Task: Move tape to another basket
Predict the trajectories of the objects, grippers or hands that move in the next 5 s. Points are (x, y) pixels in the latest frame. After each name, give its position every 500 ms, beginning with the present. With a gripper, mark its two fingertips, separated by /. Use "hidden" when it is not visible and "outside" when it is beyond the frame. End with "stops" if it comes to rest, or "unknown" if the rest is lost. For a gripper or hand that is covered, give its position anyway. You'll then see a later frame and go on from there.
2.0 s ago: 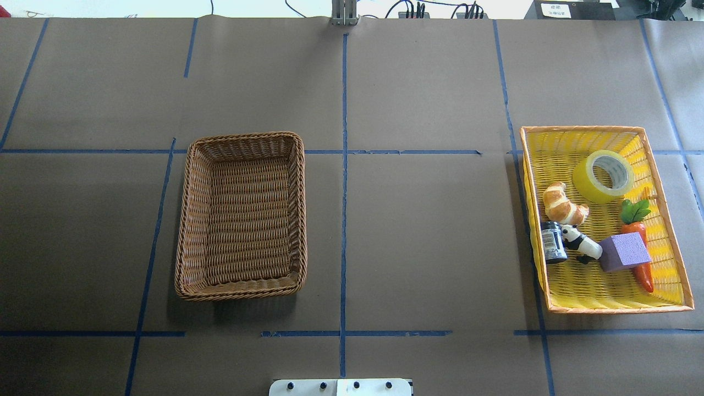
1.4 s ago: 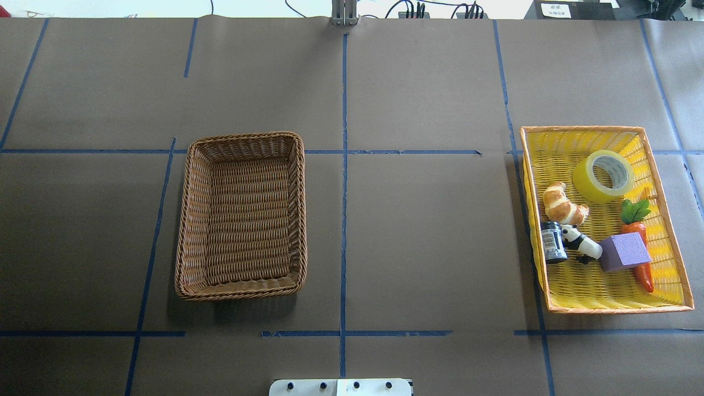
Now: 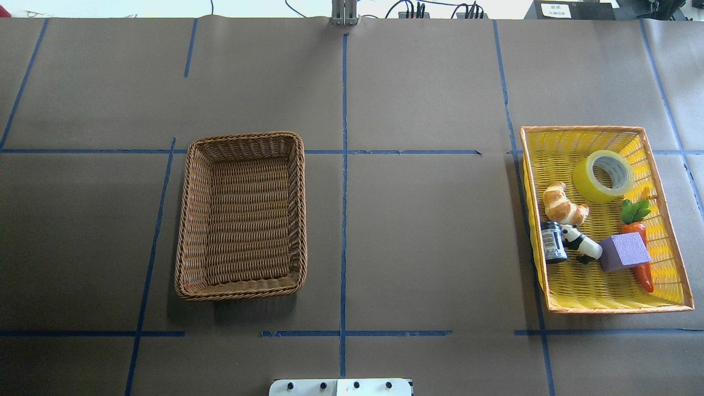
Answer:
yellow tape roll: (603, 176) (603, 176) (603, 176) (603, 176) (603, 176) (603, 176) (604, 176) (601, 172) (592, 156) (574, 123) (531, 107)
robot's right gripper: outside (664, 130)/outside (615, 147)/(652, 148) (597, 160)/(633, 160) (598, 166)/(635, 166) (602, 172)/(639, 171) (601, 178)/(633, 177) (604, 176)/(615, 175) (615, 159)/(622, 159) (601, 130)/(608, 131) (544, 116)/(551, 119)

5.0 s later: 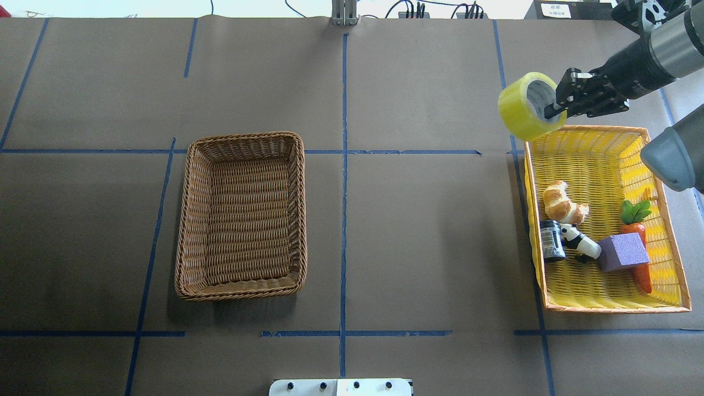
yellow tape roll: (531, 107) (465, 108) (400, 131) (371, 158) (349, 193) (327, 217) (318, 230) (306, 250) (299, 258) (296, 258) (291, 263)
robot's left gripper: outside (8, 153)/(39, 144) (71, 158)/(95, 141) (117, 169)/(129, 142) (179, 180)/(180, 142) (242, 213)/(235, 167) (279, 231)/(265, 183) (296, 246)/(284, 197) (299, 248)/(288, 201) (308, 249)/(303, 224) (305, 238)/(305, 238)
robot's right gripper: (544, 116)/(551, 119) (477, 120)/(484, 124) (413, 146)/(419, 152) (380, 173)/(385, 180) (361, 206)/(365, 211) (337, 231)/(341, 236) (330, 240)/(335, 245) (318, 261)/(322, 266) (310, 271)/(315, 276) (307, 263)/(317, 274) (310, 250)/(331, 275)

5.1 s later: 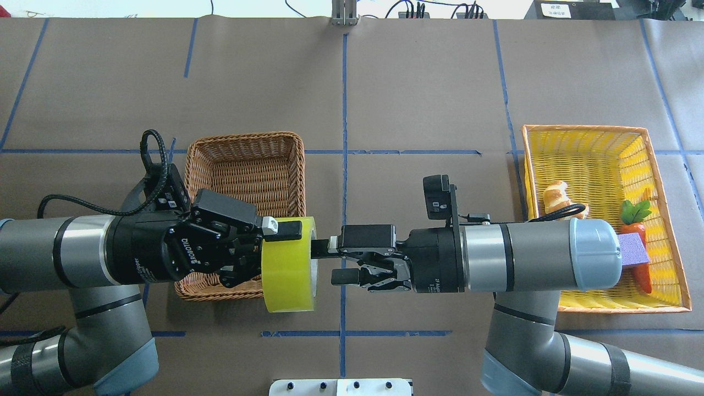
yellow tape roll: (289, 264) (258, 225) (251, 208) (241, 205) (238, 214) (236, 225) stops
robot's left gripper: (303, 236)/(303, 236) (273, 201)/(273, 201) (271, 188)/(271, 188) (268, 191)/(268, 191) (257, 207)/(257, 207) (262, 225)/(262, 225) (235, 213)/(259, 214) (165, 166)/(211, 172) (62, 136)/(107, 144) outside/(5, 141) outside
robot's right gripper: (310, 250)/(331, 275) (326, 220)/(350, 247) (382, 151)/(413, 174) (436, 126)/(475, 138) (502, 135)/(543, 136) (563, 140)/(604, 132) (592, 143)/(632, 134) (662, 155)/(700, 143) outside outside outside

